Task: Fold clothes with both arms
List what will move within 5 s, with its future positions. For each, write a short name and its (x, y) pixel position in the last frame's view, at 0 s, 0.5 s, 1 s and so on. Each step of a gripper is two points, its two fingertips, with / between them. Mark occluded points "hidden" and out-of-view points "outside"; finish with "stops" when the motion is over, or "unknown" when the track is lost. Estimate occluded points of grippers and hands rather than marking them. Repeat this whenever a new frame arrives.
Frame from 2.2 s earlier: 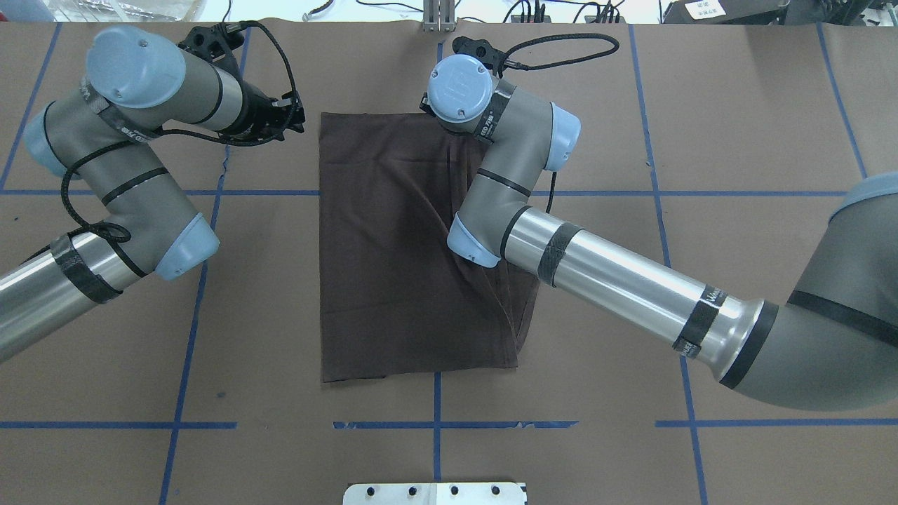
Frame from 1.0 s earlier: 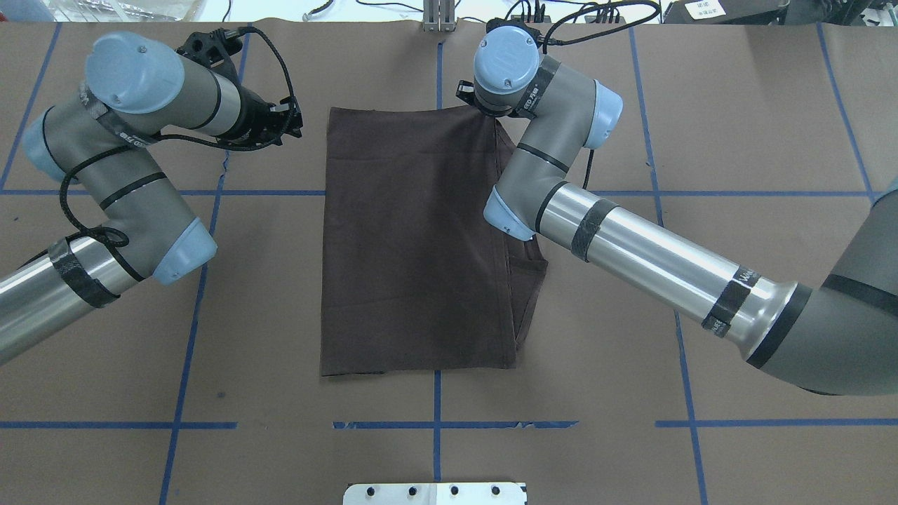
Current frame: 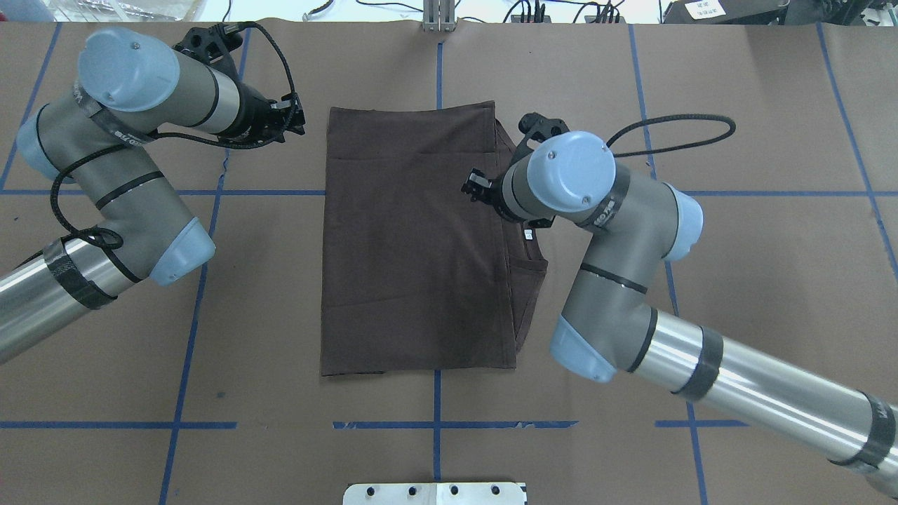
robot's left gripper: (282, 138)/(300, 131) (284, 139)/(302, 131) (284, 138)/(303, 130) (280, 141)/(299, 133) (278, 142)/(296, 134) (278, 142)/(296, 135) (277, 142)/(296, 134) (272, 145)/(291, 137) (275, 153)/(293, 145) (320, 246)/(340, 233) (323, 361)/(344, 345)
robot's right gripper: (476, 197)/(512, 214) (480, 289)/(513, 312) (490, 320)/(520, 343) (496, 336)/(524, 357) (496, 343)/(524, 364) (500, 336)/(527, 356) (501, 337)/(524, 354) (509, 344)/(510, 345) stops

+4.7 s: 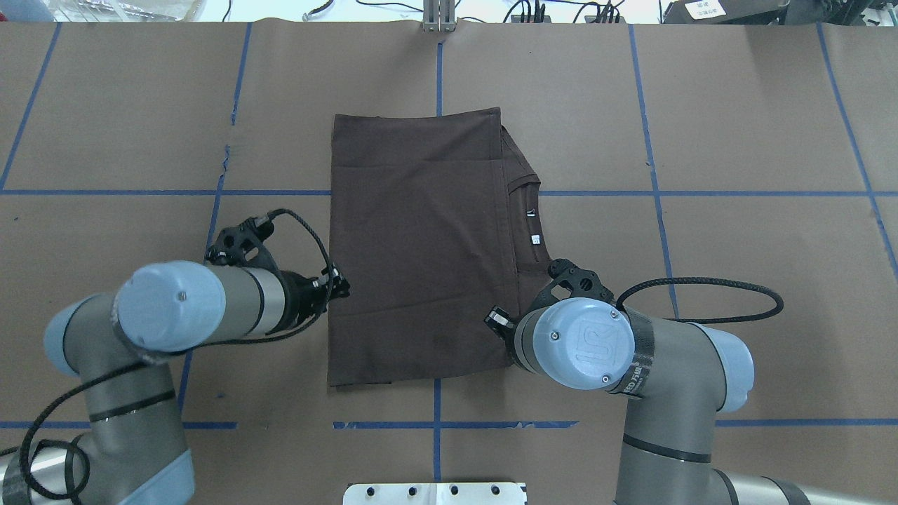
dark brown t-shirt: (431, 247) (432, 248) (432, 248) (432, 248) (433, 255) (433, 261) (441, 279) (450, 294) (454, 264) (455, 256) (453, 251)
robot's left gripper: (325, 295)/(345, 280) (324, 379)/(345, 364) (325, 390)/(346, 375) (328, 390)/(345, 377) (333, 386)/(342, 380) (334, 378)/(335, 378) (322, 390)/(323, 389) (335, 328)/(336, 327) (342, 250)/(343, 249) (351, 206)/(352, 206) (334, 148)/(356, 133)
robot's right gripper: (514, 342)/(516, 343) (513, 345)/(515, 345) (515, 344)/(516, 345) (516, 344)/(517, 345) (517, 344)/(518, 345) (514, 348)/(516, 349) (536, 384)/(538, 385) (540, 335)/(542, 336) (530, 267)/(531, 268) (511, 199)/(513, 201) (506, 115)/(529, 129)

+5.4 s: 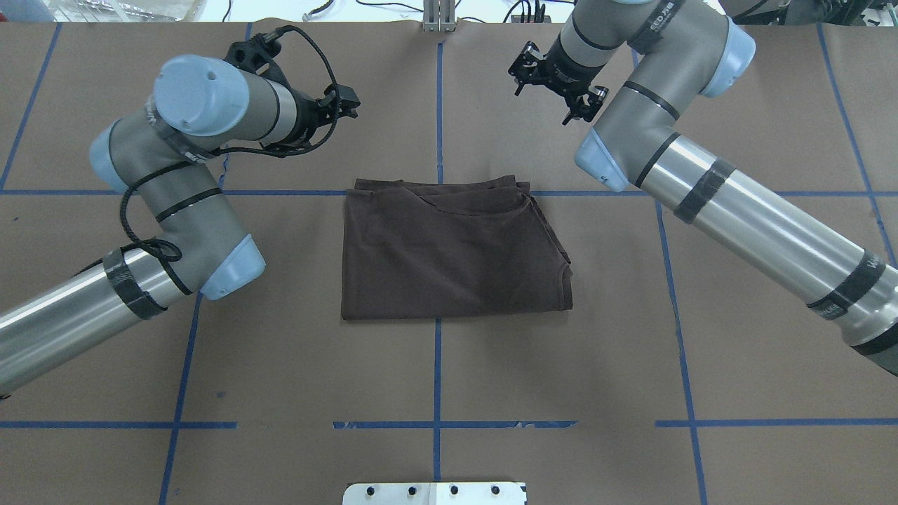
robot's left gripper: (307, 143)/(349, 115) (159, 120)/(209, 123) outside outside outside outside outside outside outside outside outside
robot's right gripper: (526, 97)/(569, 122) (666, 122)/(714, 130) (839, 146)/(888, 149) outside outside outside outside outside outside outside outside

